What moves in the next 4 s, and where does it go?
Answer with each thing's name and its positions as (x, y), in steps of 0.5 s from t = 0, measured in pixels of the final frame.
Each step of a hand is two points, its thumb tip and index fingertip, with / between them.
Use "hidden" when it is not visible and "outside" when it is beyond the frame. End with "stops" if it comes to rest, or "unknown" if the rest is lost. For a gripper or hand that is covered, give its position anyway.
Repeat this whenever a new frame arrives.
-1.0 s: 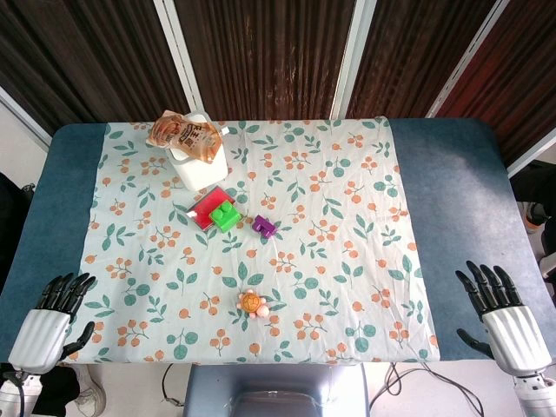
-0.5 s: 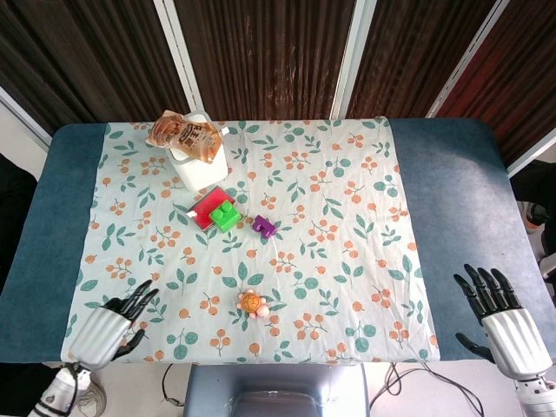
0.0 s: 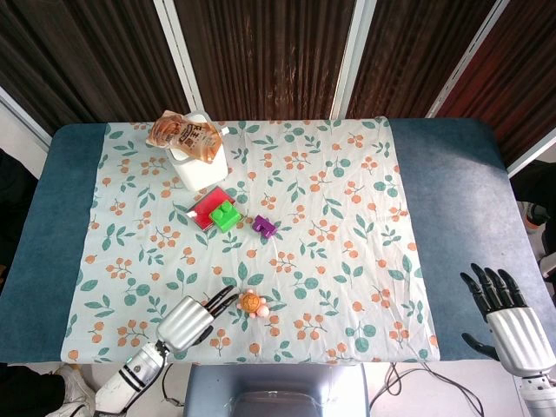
left robot hand: (212, 328)/(237, 295) (238, 318)/(262, 293) (244, 313)/(261, 299) (245, 313)/(259, 297) (246, 315)/(264, 296) (246, 317)/(267, 294) (248, 314)/(263, 297) (244, 318)/(269, 291) (218, 317)/(243, 289)
right robot hand: (463, 334)/(461, 274) (473, 334)/(476, 272) (478, 336)/(482, 272) (478, 337)/(483, 273) (478, 338)/(482, 275) stops

